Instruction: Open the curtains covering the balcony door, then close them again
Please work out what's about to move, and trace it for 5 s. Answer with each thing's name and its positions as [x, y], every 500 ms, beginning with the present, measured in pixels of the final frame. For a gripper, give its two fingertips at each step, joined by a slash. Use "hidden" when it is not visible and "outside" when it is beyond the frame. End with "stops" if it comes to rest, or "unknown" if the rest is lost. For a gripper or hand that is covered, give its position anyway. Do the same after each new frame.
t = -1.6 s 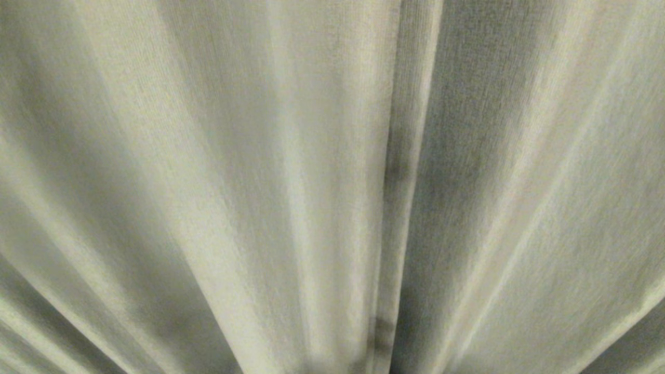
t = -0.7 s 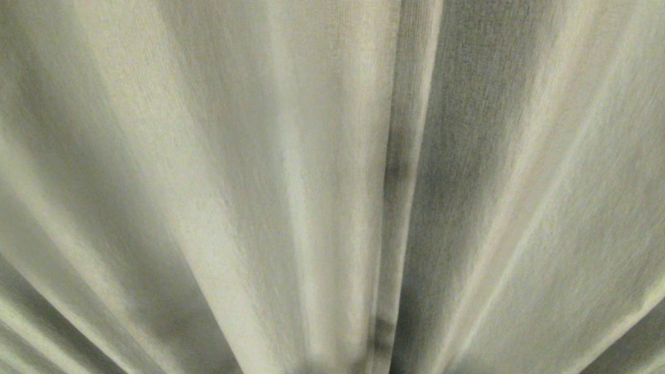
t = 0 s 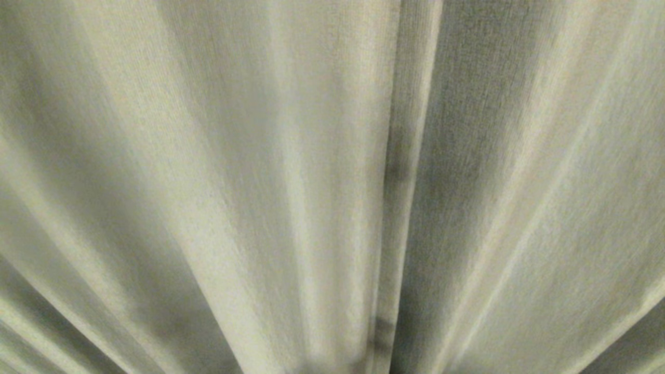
right gripper: outside outside outside outside outside outside [652, 102]/[660, 103] [634, 119]/[649, 107] [626, 144]/[642, 126] outside outside

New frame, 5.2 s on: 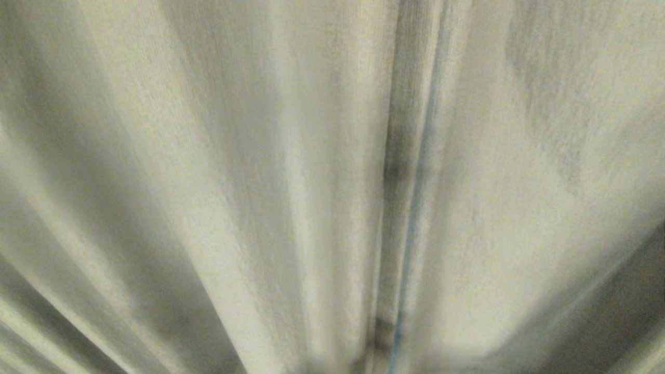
beige heavy curtain: [203, 185] [207, 184] [208, 184] [198, 185] [187, 187] [149, 206] [111, 226] [74, 246] [63, 272] [53, 297] [47, 310]
beige heavy curtain: [538, 191] [542, 192] [549, 192] [568, 200] [587, 210] [584, 220] [580, 230] [578, 241] [594, 276] [610, 311] [624, 331]

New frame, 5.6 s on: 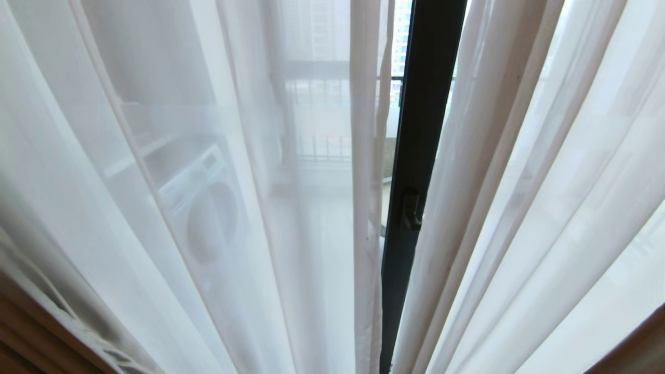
beige heavy curtain: [42, 324] [39, 327] [29, 340] [24, 346] [24, 349] [23, 351] [25, 350] [28, 347] stops

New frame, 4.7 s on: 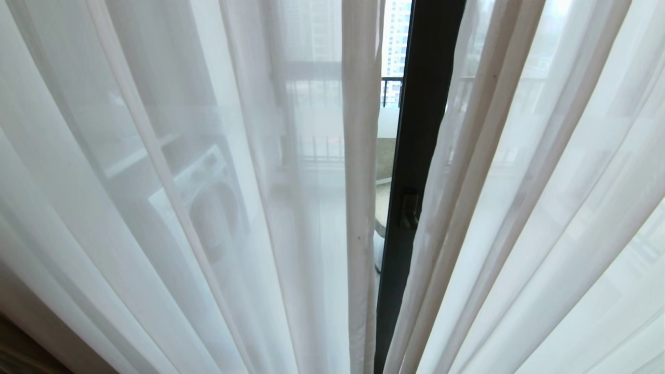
right gripper: outside outside outside outside outside [606, 248]/[616, 227] [530, 197]/[548, 157] [485, 132]/[525, 99] [456, 75]/[509, 50] [445, 61]/[490, 50] [444, 62]/[459, 58]

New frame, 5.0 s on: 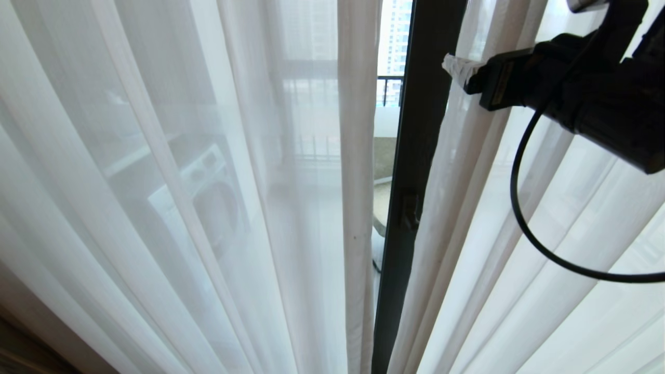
white sheer curtain: [542, 197] [551, 201] [559, 204] [568, 209] [580, 222] [591, 236] stops
right gripper: [444, 62]/[459, 58] [487, 54]/[500, 51] [531, 46]/[541, 44] [572, 38]/[580, 37] outside outside outside outside outside outside outside

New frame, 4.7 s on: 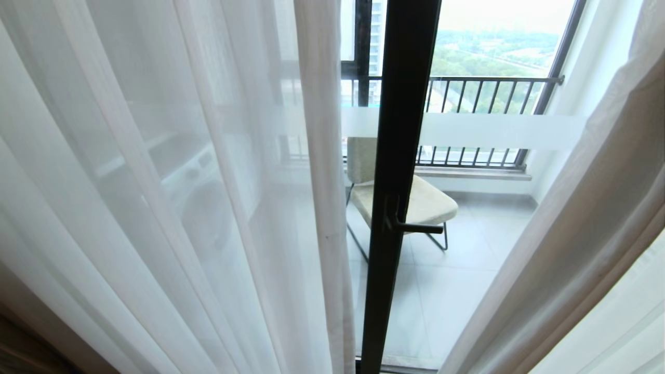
beige heavy curtain: [31, 345] [27, 348] [23, 352] [18, 357] [14, 361] [12, 363] [10, 365] stops
white sheer curtain: [590, 238] [588, 238] [585, 230] [582, 222] [580, 215] [579, 214] [579, 213] [581, 215] [582, 217] [585, 219] [593, 239]

